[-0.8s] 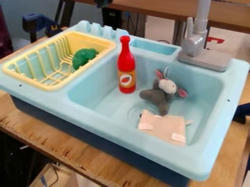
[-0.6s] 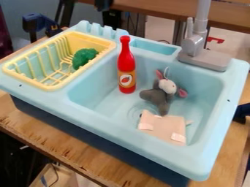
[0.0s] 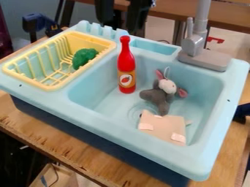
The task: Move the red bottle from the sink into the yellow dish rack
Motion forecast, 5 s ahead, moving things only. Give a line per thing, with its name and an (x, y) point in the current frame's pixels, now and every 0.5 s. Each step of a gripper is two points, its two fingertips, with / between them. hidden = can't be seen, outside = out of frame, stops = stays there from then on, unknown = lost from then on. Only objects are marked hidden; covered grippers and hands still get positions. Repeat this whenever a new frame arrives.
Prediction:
red ketchup bottle: (127, 68) (126, 68) (126, 68) (126, 68) (125, 66) (109, 36) (87, 6) (74, 7) (70, 21) (69, 28) (68, 33)
black robot gripper: (105, 25)/(133, 33) (115, 29)/(141, 34) (115, 36)/(136, 40) (115, 43)/(132, 46) (114, 45)/(128, 48) (97, 21)/(111, 23) (75, 0)/(89, 0) (64, 0)/(78, 1) (61, 0)/(75, 3) (59, 8)/(73, 10) (57, 13)/(71, 15)

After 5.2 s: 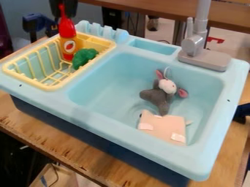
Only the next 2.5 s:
black robot gripper: (57, 15)/(70, 17) (44, 14)/(68, 15) outside outside outside (84, 27)/(112, 40)

